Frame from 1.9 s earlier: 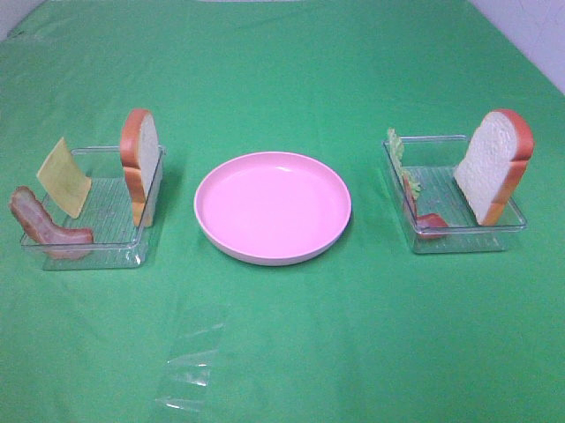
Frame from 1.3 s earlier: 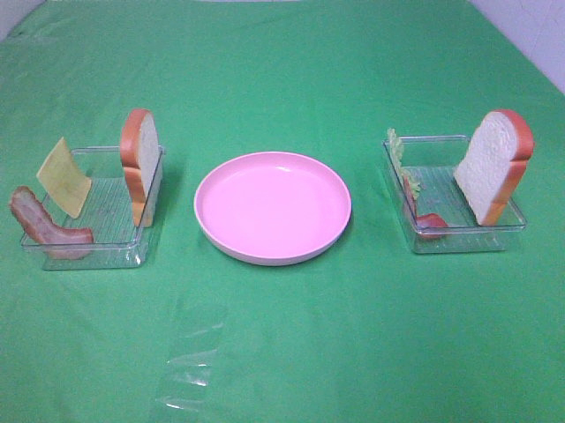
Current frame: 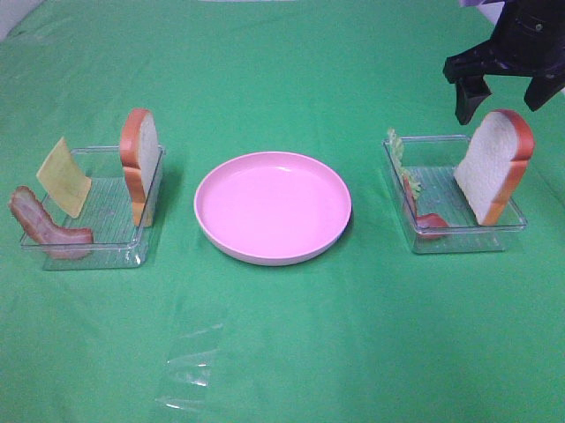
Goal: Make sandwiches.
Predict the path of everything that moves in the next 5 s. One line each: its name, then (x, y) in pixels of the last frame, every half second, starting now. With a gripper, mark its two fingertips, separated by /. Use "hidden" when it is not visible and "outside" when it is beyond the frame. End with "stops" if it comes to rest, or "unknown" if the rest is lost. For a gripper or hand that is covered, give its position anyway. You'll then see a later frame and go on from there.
white bread slice: (494, 167) (494, 167) (494, 167) (492, 167) (489, 168) (497, 93) (361, 58) (263, 128) (257, 172) (257, 171) (267, 179)
right gripper: (463, 123)/(531, 110) (485, 126)/(556, 114) (471, 144)/(539, 140) (473, 153)/(527, 149) (486, 155)/(518, 148) (496, 78)/(527, 70) (363, 36)/(393, 28) (263, 114)/(290, 108) (257, 159)/(282, 153) (255, 159)/(282, 154) (253, 168)/(304, 163)

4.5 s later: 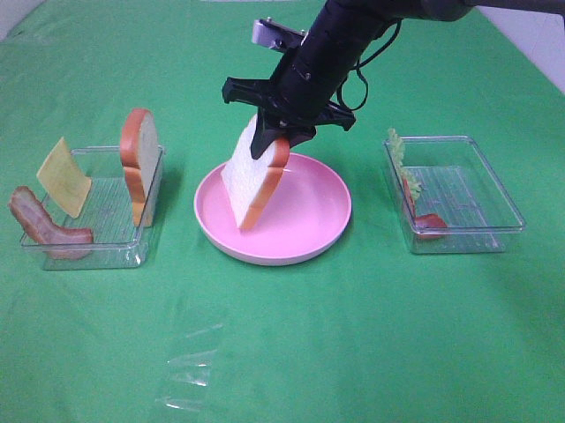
white bread slice: (256, 171) (266, 179) (277, 192) (282, 203) stops
right gripper: (255, 159)/(281, 153) (253, 167)/(303, 162) (262, 152)/(326, 144) (304, 95)/(373, 77) (346, 57)/(419, 32) (377, 95)/(450, 81) (375, 120)/(446, 115) (369, 126)/(438, 122) (367, 153)/(432, 147) (372, 154)/(434, 148) (373, 155)/(427, 152)

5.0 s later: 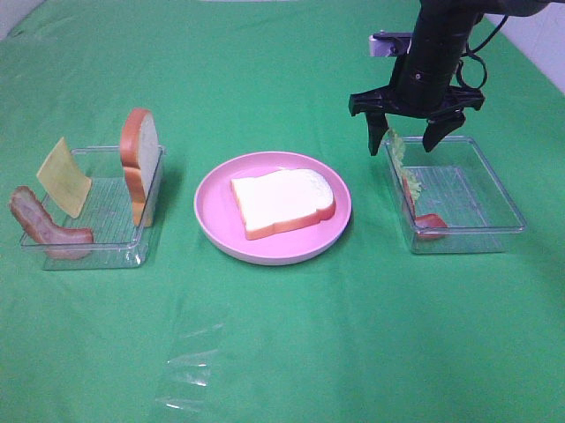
green lettuce leaf: (403, 167) (407, 169) (408, 170) (411, 136) (430, 84) (398, 86) (298, 126) (254, 149) (232, 164) (256, 195) (263, 199)
right gripper: (373, 155)/(427, 152) (398, 158)/(407, 156) (400, 160)/(408, 158) (412, 123)/(420, 121) (430, 70)/(439, 66) (400, 70)/(409, 67) (296, 112)/(305, 108) (251, 136)/(259, 132) (230, 152)/(237, 149) (268, 182)/(275, 179) (272, 187)/(297, 173)

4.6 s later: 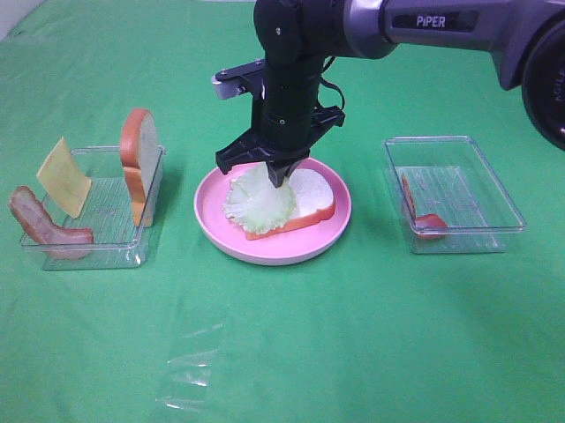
bacon strip: (420, 214) (420, 214) (420, 214) (420, 214) (420, 214) (420, 214) (420, 214) (420, 214) (421, 214) (424, 214) (403, 147)
right gripper: (276, 187)/(283, 183) (270, 187)/(300, 170) (265, 188)/(317, 158) (268, 174)/(333, 139) (332, 148)/(406, 123) (374, 168)/(451, 149) (378, 199)/(452, 181) (381, 208)/(444, 192) (403, 204)/(426, 197) (414, 202)/(423, 199) (403, 132)/(411, 129)

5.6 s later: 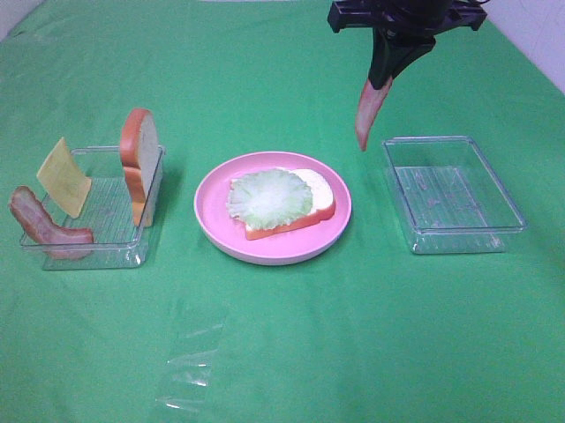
bacon strip: (371, 109) (305, 125) (239, 140) (215, 148) (228, 186) (263, 195) (266, 194) stops
right gripper: (376, 89)/(385, 85) (310, 107)/(318, 103) (244, 124)/(252, 121) (216, 135)/(224, 132) (244, 171)/(251, 167) (289, 181)/(295, 177) (284, 177)/(308, 164) (282, 153)/(352, 116) (362, 165)/(426, 130) (560, 323)/(563, 308) outside

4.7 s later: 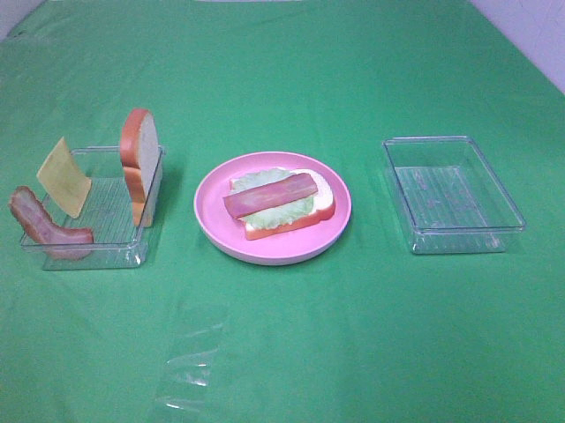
left gripper: outside outside outside outside outside outside outside outside outside (36, 200)/(0, 209) (60, 208)/(0, 218)

